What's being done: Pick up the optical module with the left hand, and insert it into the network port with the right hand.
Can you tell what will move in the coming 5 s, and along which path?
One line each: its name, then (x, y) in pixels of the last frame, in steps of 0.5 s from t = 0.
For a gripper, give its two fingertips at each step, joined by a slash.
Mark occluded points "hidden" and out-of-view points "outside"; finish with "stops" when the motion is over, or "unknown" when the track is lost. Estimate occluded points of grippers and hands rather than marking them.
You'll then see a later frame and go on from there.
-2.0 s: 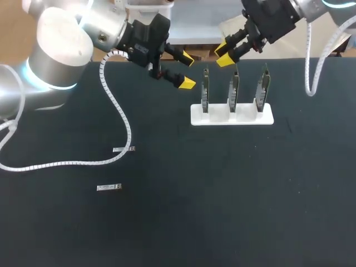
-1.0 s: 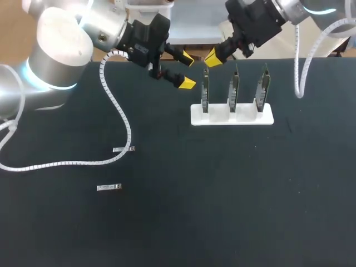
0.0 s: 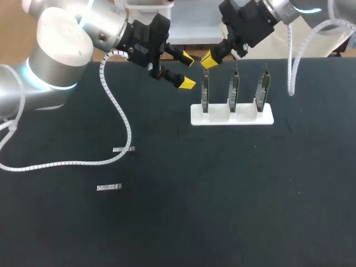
robot's right gripper: (204, 64)/(204, 64) (204, 67)/(204, 66) (203, 67)/(203, 67) (203, 66)/(203, 65) (214, 48)/(214, 48) (248, 53)/(248, 52) (252, 62)/(252, 62) (251, 67)/(251, 67) (249, 66)/(249, 66) (246, 64)/(246, 64) (247, 69)/(244, 60)

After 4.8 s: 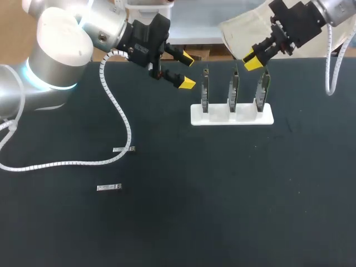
robot's left gripper: (192, 64)/(193, 84) (192, 64)/(193, 84) (188, 66)/(188, 87) (149, 84)/(148, 108) (135, 88)/(135, 114) (139, 95)/(137, 122) (113, 119)/(115, 145) (110, 131)/(111, 157) (115, 133)/(114, 159) (119, 135)/(119, 160) (117, 137)/(117, 162)
robot's right gripper: (246, 67)/(245, 62) (249, 73)/(242, 57) stops

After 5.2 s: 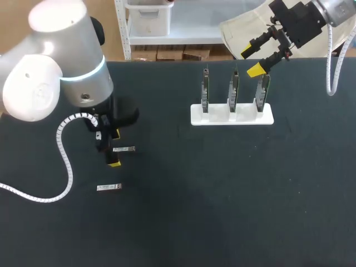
robot's left gripper: (116, 138)/(116, 163) (115, 141)/(116, 165) (116, 142)/(117, 166) (117, 142)/(118, 166) (116, 143)/(118, 168) (116, 143)/(118, 168) (117, 144)/(118, 169) (117, 144)/(118, 169) (118, 143)/(119, 169) (117, 143)/(119, 168) (115, 153)/(116, 161)

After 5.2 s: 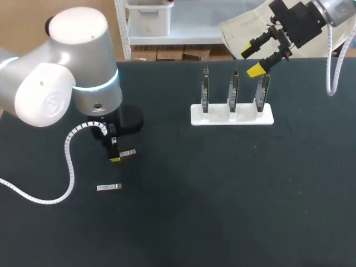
silver optical module: (125, 154) (127, 136) (130, 119) (132, 103) (135, 93) (152, 65) (178, 44) (183, 39) (197, 31) (225, 26) (239, 32)
robot's left gripper: (115, 156)/(115, 159) (125, 143)/(125, 146) (128, 110)/(129, 114) (123, 110)/(123, 114) (123, 110)/(123, 113) (145, 68)/(146, 72) (176, 49)/(177, 52) (179, 45)/(180, 49) (194, 37)/(195, 41) (222, 32)/(223, 36) (237, 39)/(237, 43)

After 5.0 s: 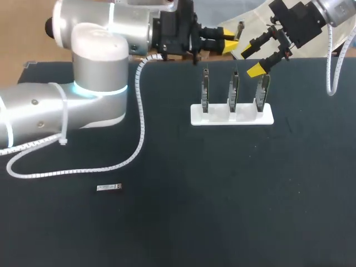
silver optical module: (239, 32) (242, 37) (243, 42) (242, 47) (242, 49) (242, 51) (242, 52) stops
robot's left gripper: (237, 39)/(237, 43) (243, 43)/(243, 46) (241, 50)/(242, 53) (240, 55)/(241, 58) (240, 58)/(241, 61) (241, 61)/(241, 64) (241, 62)/(241, 64) (239, 61)/(240, 64) stops

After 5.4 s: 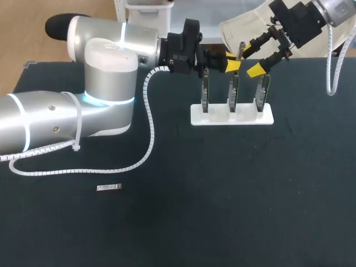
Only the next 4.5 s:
robot's right gripper: (249, 73)/(242, 57) (251, 69)/(245, 52) (253, 60)/(245, 41) (251, 57)/(242, 37) (246, 60)/(239, 41) (243, 60)/(236, 41) (243, 59)/(236, 40) (241, 55)/(238, 45) (240, 51)/(239, 48) (240, 51)/(239, 48)

